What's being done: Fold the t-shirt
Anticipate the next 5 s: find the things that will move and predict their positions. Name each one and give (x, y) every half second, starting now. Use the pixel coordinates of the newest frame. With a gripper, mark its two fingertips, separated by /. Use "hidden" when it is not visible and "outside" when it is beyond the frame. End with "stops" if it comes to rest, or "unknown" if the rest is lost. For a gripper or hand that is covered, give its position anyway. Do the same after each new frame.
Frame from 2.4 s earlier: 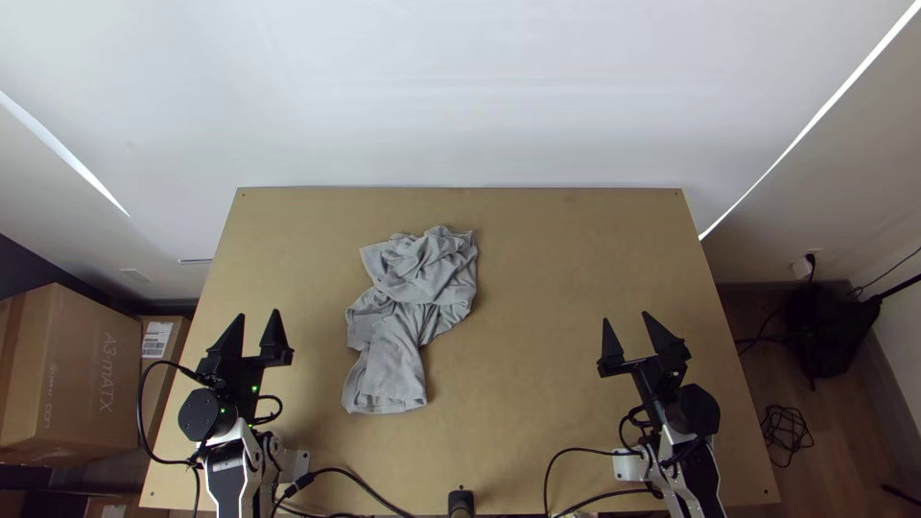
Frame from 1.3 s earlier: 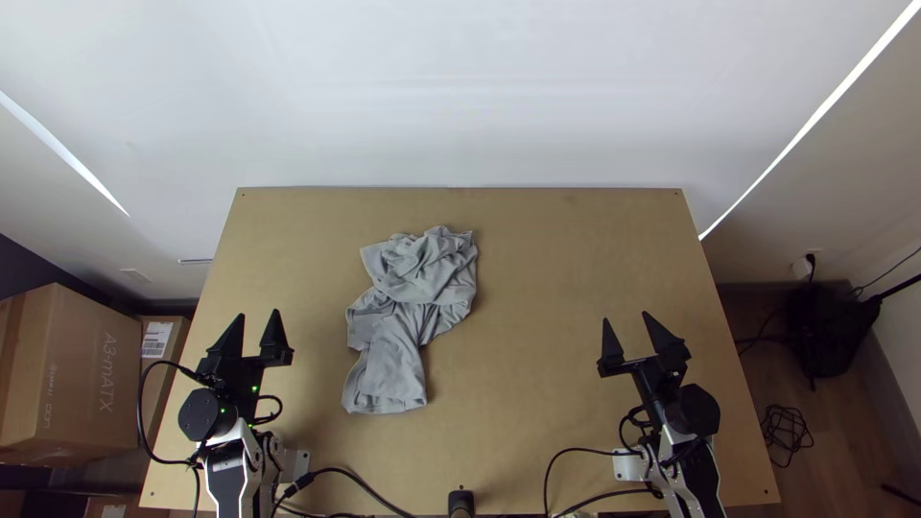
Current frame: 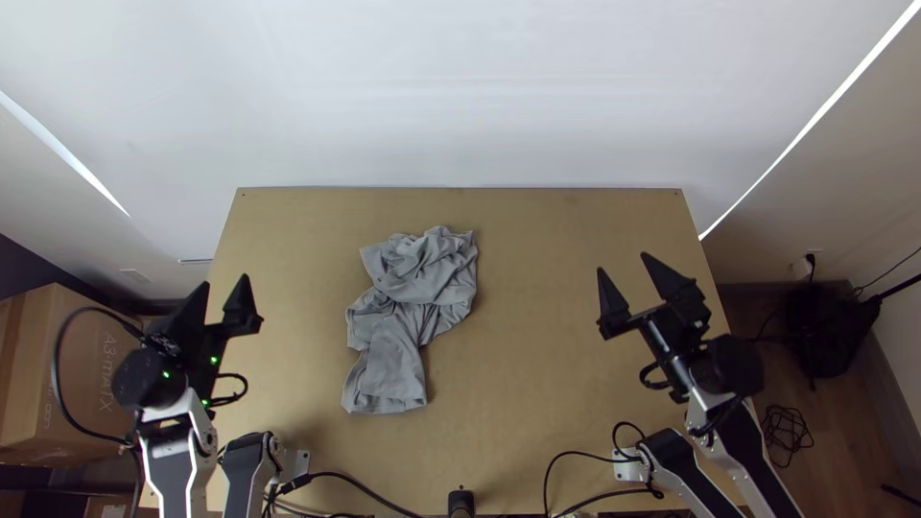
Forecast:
gray t-shirt: (409, 312) (409, 312) (409, 312) (409, 312) (409, 312) (409, 312) (409, 312) (408, 312) (403, 309) (392, 293) (414, 251)
robot's left gripper: (213, 282)/(256, 275) (221, 271)/(265, 263) (274, 289)/(313, 286) (306, 290)/(342, 300) (340, 304)/(370, 321) (351, 297)/(379, 316) (362, 288)/(391, 306) (340, 282)/(372, 298) (343, 288)/(343, 288) (323, 254)/(323, 254) (318, 195)/(318, 195)
robot's right gripper: (595, 265)/(642, 249) (507, 235)/(550, 206) (445, 240)/(485, 217) (432, 233)/(472, 215) (435, 228)/(475, 214) (436, 229)/(475, 215) (426, 228)/(464, 215) (417, 236)/(452, 225) (409, 249)/(444, 245) (438, 208)/(473, 210) (516, 150)/(552, 161)

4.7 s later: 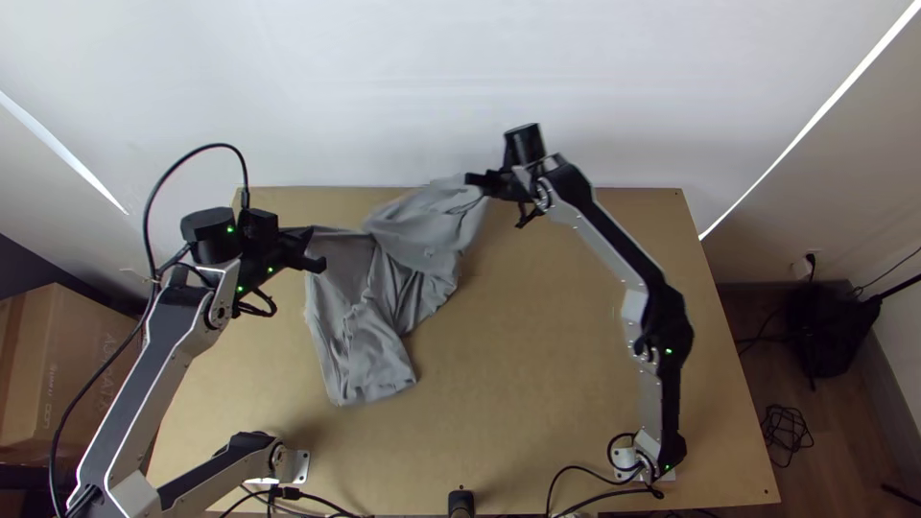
gray t-shirt: (387, 286) (432, 227) (502, 255) (535, 268) (541, 273) stops
robot's left gripper: (312, 230)/(318, 232) (342, 181)/(348, 184) (427, 213)/(427, 213) (473, 199)/(504, 220) (466, 186)/(498, 206) (363, 132)/(406, 147) (290, 147)/(338, 156) (260, 168)/(308, 172) (250, 165)/(298, 167) stops
robot's right gripper: (463, 179)/(500, 185) (549, 153)/(585, 166) (625, 206)/(659, 223) (675, 238)/(714, 255) (642, 222)/(690, 222) (500, 285)/(535, 249) (429, 328)/(452, 290) (404, 322)/(426, 288) (416, 304)/(440, 275) (419, 307)/(442, 278) (423, 316)/(445, 287)

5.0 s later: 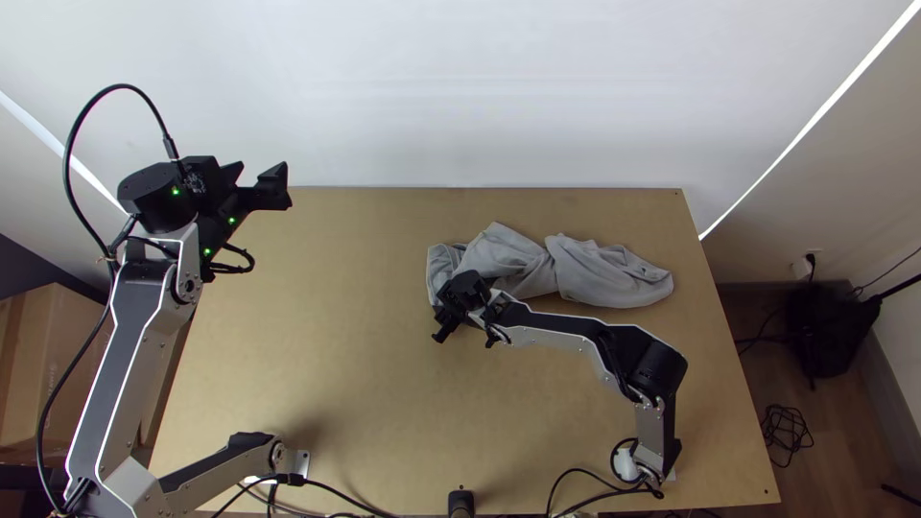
gray t-shirt: (541, 273) (550, 270) (562, 265) (576, 259) (584, 256) (588, 256) (553, 248) (496, 245) (472, 268) stops
robot's left gripper: (245, 163)/(294, 165) (264, 175)/(311, 179) (348, 220)/(388, 236) (443, 267)/(474, 291) (512, 276)/(542, 298) (544, 270)/(575, 287) (523, 250)/(556, 265) (458, 173)/(501, 187) (475, 229)/(512, 247) (486, 228)/(520, 242) (458, 223)/(495, 245)
robot's right gripper: (423, 316)/(445, 287) (422, 301)/(448, 275) (460, 208)/(497, 190) (531, 178)/(574, 171) (556, 176)/(599, 173) (564, 176)/(607, 175) (580, 190)/(625, 189) (584, 184)/(631, 181) (582, 207)/(625, 206) (600, 207)/(641, 212) (595, 210)/(634, 216)

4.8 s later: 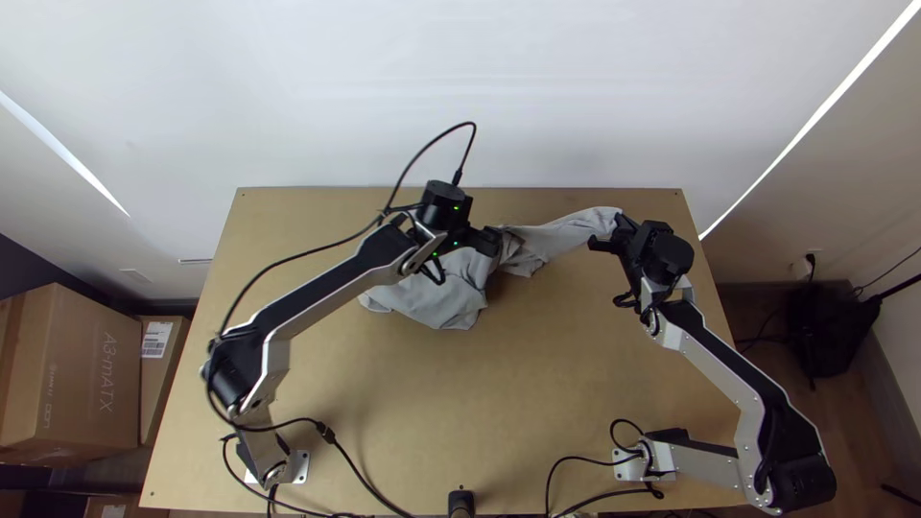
gray t-shirt: (471, 270) (471, 270) (472, 270) (471, 274) (467, 289) stops
robot's left gripper: (467, 217)/(504, 234) (459, 284)/(487, 316) (457, 295)/(480, 326) (433, 272)/(461, 305) (410, 331)/(426, 367) (422, 273)/(442, 301) (443, 242)/(462, 281) (456, 335)/(459, 377) (465, 342)/(466, 384) (456, 351)/(457, 392) (453, 348)/(455, 387)
robot's right gripper: (598, 207)/(637, 213) (593, 212)/(631, 218) (593, 211)/(630, 218) (593, 211)/(631, 218) (583, 215)/(620, 221) (579, 216)/(616, 221) (571, 223)/(607, 229) (574, 222)/(609, 229) stops

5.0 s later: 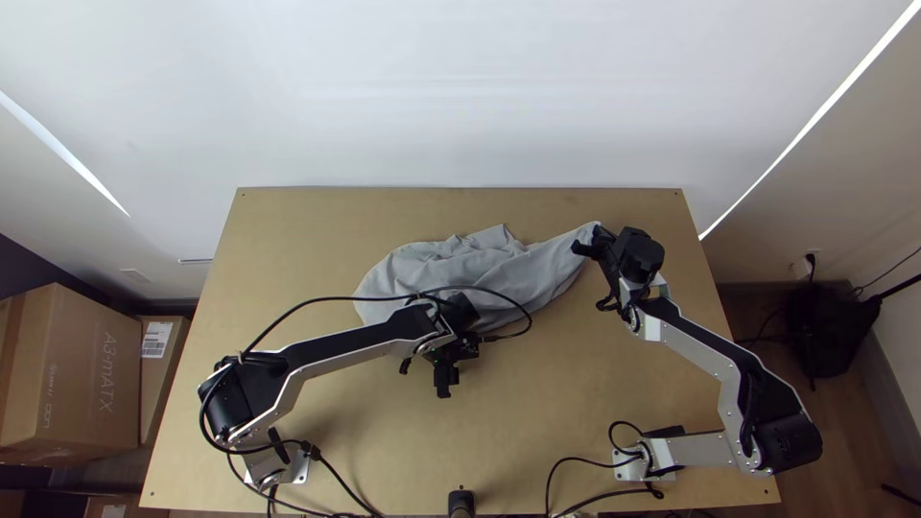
gray t-shirt: (463, 286) (463, 286) (463, 286) (463, 286) (459, 282) (448, 272) (431, 236) (403, 161) (443, 269) (453, 372) (452, 402)
robot's left gripper: (453, 348)/(455, 387) (446, 342)/(449, 380) (444, 336)/(448, 375) (443, 327)/(448, 365) (436, 318)/(447, 354) (373, 216)/(408, 235) (252, 166)/(299, 163) (101, 72)/(170, 60) outside outside/(61, 235) (246, 290)/(291, 290)
robot's right gripper: (579, 219)/(614, 227) (579, 219)/(614, 227) (578, 218)/(613, 227) (578, 218)/(613, 226) (581, 214)/(616, 222) (588, 233)/(624, 242) (589, 193)/(626, 199) (636, 68)/(677, 78) (861, 88)/(897, 87) (840, 162)/(858, 150) (574, 264)/(604, 265)

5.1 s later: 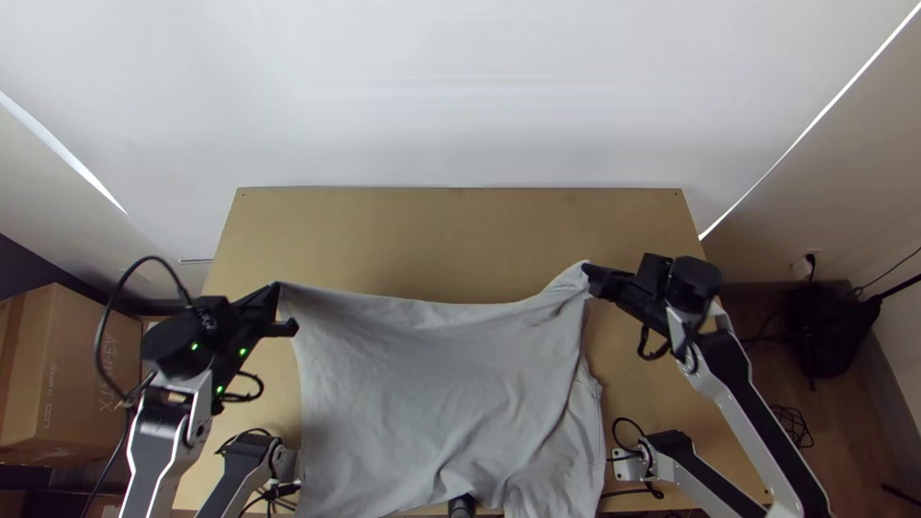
gray t-shirt: (453, 404) (459, 388) (467, 326) (470, 304) stops
robot's left gripper: (260, 285)/(303, 286) (306, 261)/(343, 262) (320, 210)/(353, 209) (322, 191)/(356, 190) (293, 167)/(332, 164) (243, 184)/(290, 180) (244, 200)/(292, 198) (247, 205)/(294, 203) (248, 206)/(295, 204) (275, 266)/(318, 280) (285, 366)/(310, 399)
robot's right gripper: (567, 261)/(597, 264) (553, 233)/(580, 242) (556, 194)/(584, 204) (566, 174)/(595, 184) (605, 163)/(638, 178) (640, 247)/(673, 269) (607, 332)/(638, 352) (589, 353)/(620, 368) (585, 354)/(616, 367) (584, 354)/(617, 363) (585, 351)/(618, 359)

